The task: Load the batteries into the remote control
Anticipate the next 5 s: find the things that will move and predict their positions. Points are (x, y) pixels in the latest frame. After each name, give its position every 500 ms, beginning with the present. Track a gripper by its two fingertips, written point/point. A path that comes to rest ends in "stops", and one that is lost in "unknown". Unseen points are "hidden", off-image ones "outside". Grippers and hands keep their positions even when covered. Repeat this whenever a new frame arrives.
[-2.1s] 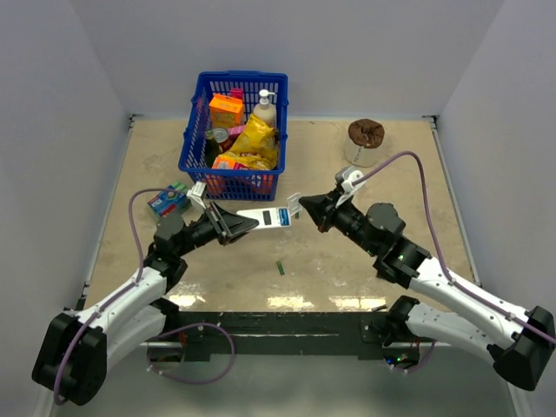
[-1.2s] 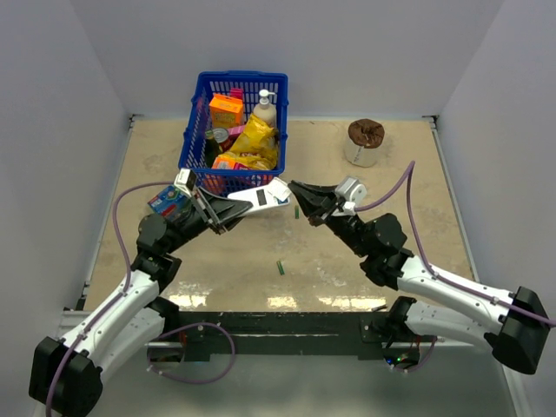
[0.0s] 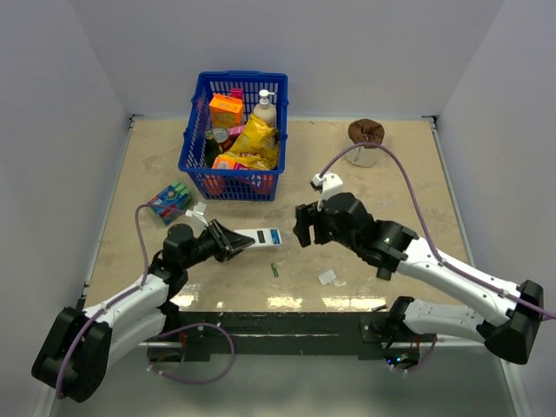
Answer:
white remote control: (257, 238) (241, 252) (241, 255) stops
white battery cover: (328, 277) (332, 279) (332, 278) (332, 278) (330, 276) (327, 270) (323, 263) (284, 227) (265, 220) (263, 221) (261, 224)
robot's left gripper: (251, 242)/(253, 239) (238, 254)/(241, 252) (234, 260)/(240, 257) (222, 264)/(241, 254) (204, 265)/(229, 252) (206, 230)/(231, 226) (214, 202)/(238, 219) (237, 199)/(253, 230) (249, 201)/(260, 238) (258, 201)/(265, 241) (259, 202)/(265, 239)
robot's right gripper: (295, 229)/(317, 220) (325, 274)/(347, 272) (321, 269)/(335, 271) (323, 269)/(332, 272) (324, 269)/(328, 270) (320, 263)/(324, 264) (319, 259)/(319, 259) (282, 224)/(282, 224) (264, 216)/(264, 216) (262, 218)/(262, 218) (260, 221)/(260, 221)

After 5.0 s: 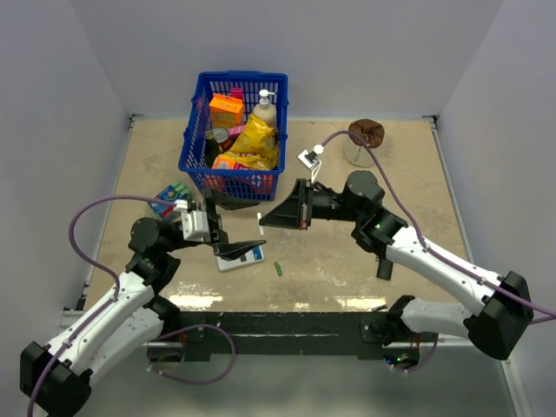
white battery cover: (261, 224) (259, 225) (258, 226) (257, 220) (256, 213) hidden hidden hidden hidden hidden hidden
robot's left gripper: (259, 203)/(265, 239) (261, 206)/(266, 239) (261, 209)/(266, 239) (261, 212)/(265, 234) (256, 207)/(265, 221) (256, 232)/(265, 244) (260, 240)/(268, 253) (261, 240)/(270, 252) (260, 240)/(269, 253) (259, 242)/(268, 255) (259, 244)/(267, 257)
robot's right gripper: (260, 221)/(260, 221) (258, 221)/(258, 221) (257, 222)/(257, 222) (257, 224)/(258, 224) (281, 209)/(296, 207) (304, 222)/(321, 219) stops

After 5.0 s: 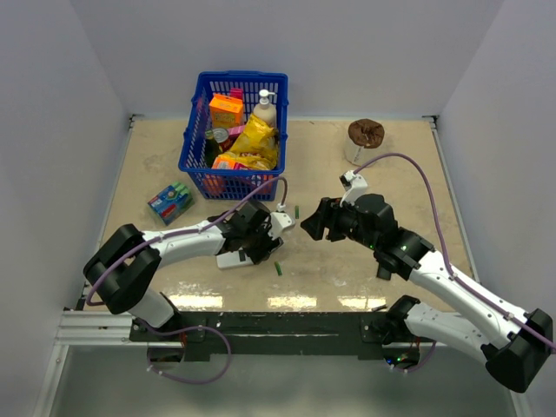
robot's left gripper: (259, 244)/(267, 257) (259, 245)/(267, 259) (260, 246)/(267, 261) (259, 247)/(268, 266) (258, 237)/(272, 261) (227, 217)/(255, 226) (201, 248)/(227, 245) (210, 254)/(233, 250) (216, 254)/(235, 251) (220, 256)/(234, 253) (221, 256)/(236, 253)
robot's right gripper: (302, 223)/(319, 220) (301, 224)/(318, 220) (300, 223)/(317, 220) (300, 223)/(317, 220) (300, 223)/(317, 220) (291, 232)/(307, 230) (271, 247)/(286, 245) (262, 248)/(275, 247) (260, 252)/(273, 251) (258, 253)/(270, 252) (260, 254)/(268, 254)

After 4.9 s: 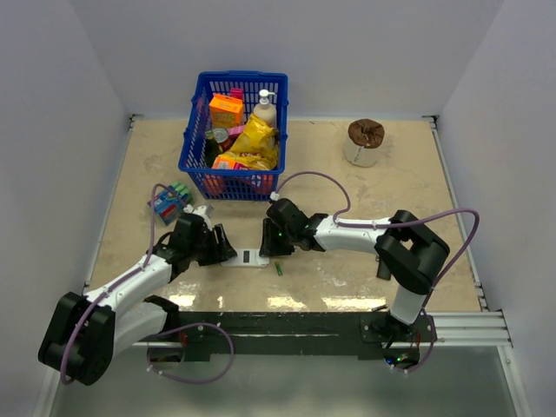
robot's right gripper: (260, 254)/(268, 254) (262, 255)/(269, 255) (263, 256)/(268, 256) (265, 256)/(269, 257) (267, 258)/(270, 259) (265, 259)/(268, 259) (265, 260)/(268, 260) (266, 261)/(269, 261) (264, 262)/(267, 262) (260, 263)/(263, 263) (259, 241)/(277, 239)

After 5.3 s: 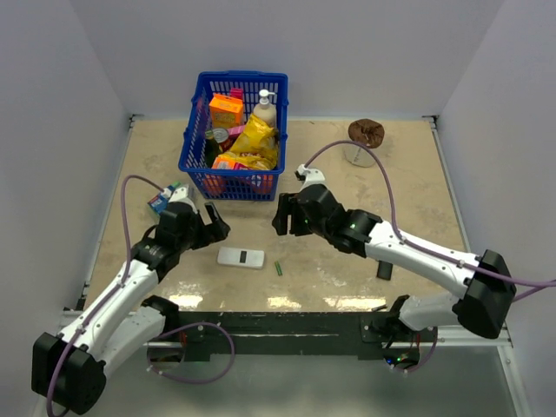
green battery: (279, 268) (279, 268) (279, 268) (279, 268) (279, 268) (279, 268) (283, 268) (288, 268) stops
robot's left gripper: (201, 235)/(228, 227) (211, 256)/(236, 250) (223, 256)/(236, 253) (224, 255)/(232, 252) (224, 254)/(232, 251) (223, 254)/(237, 249) (221, 261)/(243, 254) (225, 261)/(245, 256) (226, 260)/(244, 255) (221, 259)/(246, 255) (220, 248)/(247, 251)
robot's right gripper: (273, 223)/(294, 220) (260, 258)/(274, 257) (259, 259)/(268, 259) (263, 258)/(268, 258) (264, 259)/(268, 259) (265, 260)/(269, 259) (266, 258)/(276, 257) (264, 261)/(272, 261) (266, 260)/(273, 261) (268, 259)/(273, 259) (268, 254)/(271, 253)

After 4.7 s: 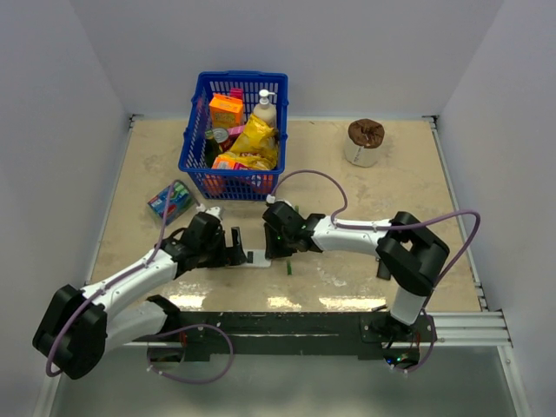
robot's left gripper: (218, 260)/(245, 258) (225, 244)/(251, 250) (225, 255)/(249, 256) (228, 255)/(247, 254) (229, 253)/(247, 251) (225, 258)/(246, 256) (228, 256)/(244, 254) (229, 249)/(247, 248) (219, 249)/(248, 249) (201, 229)/(232, 225) (136, 189)/(169, 173)
robot's right gripper: (268, 256)/(272, 255) (269, 254)/(274, 253) (266, 255)/(275, 253) (265, 256)/(275, 255) (270, 255)/(278, 255) (272, 254)/(273, 254) (270, 256)/(270, 256) (269, 256)/(269, 256) (273, 256)/(273, 255) (294, 217)/(312, 216) (371, 165)/(406, 174)

